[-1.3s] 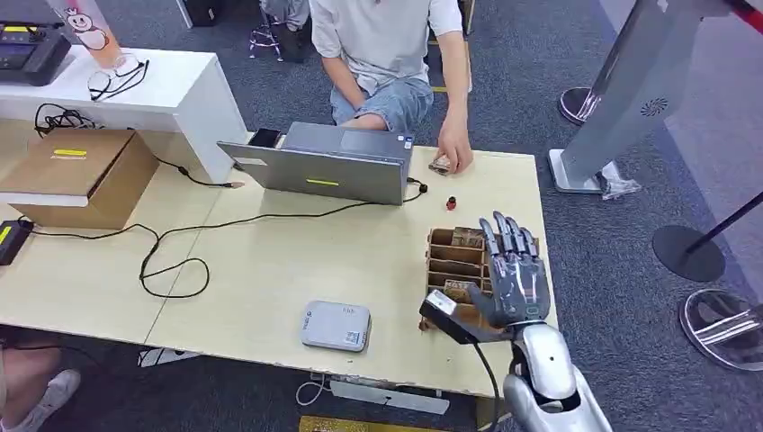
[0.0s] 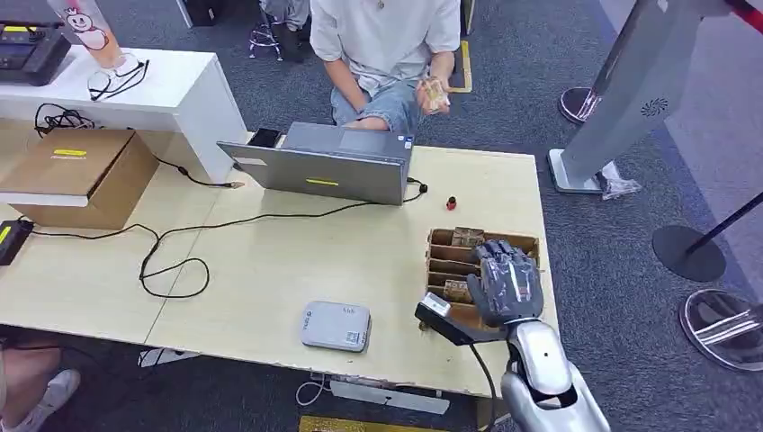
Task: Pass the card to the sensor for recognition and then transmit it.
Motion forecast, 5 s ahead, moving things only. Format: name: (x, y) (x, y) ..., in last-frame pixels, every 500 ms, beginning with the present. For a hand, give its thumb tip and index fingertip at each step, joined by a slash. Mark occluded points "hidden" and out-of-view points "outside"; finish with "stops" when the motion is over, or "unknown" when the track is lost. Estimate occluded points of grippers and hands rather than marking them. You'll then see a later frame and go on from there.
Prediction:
yellow printed card stack: (434, 93) (393, 90) (368, 89) (368, 84) (371, 78) (371, 81) (373, 81) (368, 88) (371, 86) (365, 92) (358, 106)
robot hand: (471, 277)/(478, 247) (464, 278)/(468, 244) (458, 280)/(462, 243) (455, 279)/(460, 244) (456, 274)/(460, 248) (457, 267)/(460, 251) (459, 261)/(461, 249) (459, 257)/(459, 248) (465, 254)/(465, 246) (472, 252)/(473, 243) (478, 250)/(482, 243)
human hand on the left: (368, 103)/(362, 112) (368, 88)/(363, 105) (368, 79)/(365, 101) (371, 72)/(367, 95) (373, 67)/(370, 89) (374, 70)/(369, 94) (375, 72)/(370, 96) (374, 58)/(372, 85) (377, 68)/(373, 92) (368, 77)/(362, 101) (364, 97)/(357, 114)
human hand on the right: (421, 85)/(427, 110) (387, 86)/(391, 105) (365, 87)/(369, 102) (366, 84)/(366, 103) (373, 79)/(366, 102) (376, 79)/(366, 103) (377, 81)/(366, 104) (376, 81)/(364, 104) (375, 81)/(365, 101) (400, 59)/(388, 88) (447, 51)/(415, 83)

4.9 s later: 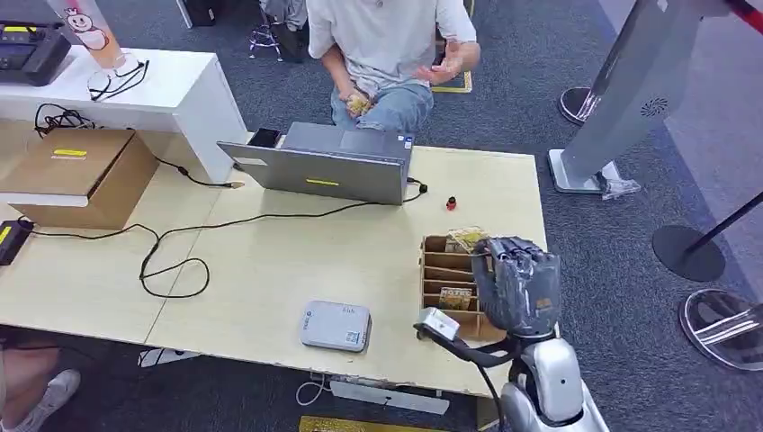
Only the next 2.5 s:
yellow printed card: (471, 240) (477, 233) (467, 220) (454, 205) (433, 203) (424, 174)
robot hand: (477, 251)/(480, 243) (483, 250)/(487, 241) (475, 237)/(479, 229) (464, 222)/(466, 214) (441, 218)/(442, 210) (426, 236)/(447, 172)
human hand on the right: (447, 43)/(416, 74) (449, 86)/(413, 118) (431, 135)/(412, 158) (409, 185)/(411, 198) (401, 183)/(417, 199) (426, 164)/(411, 178)

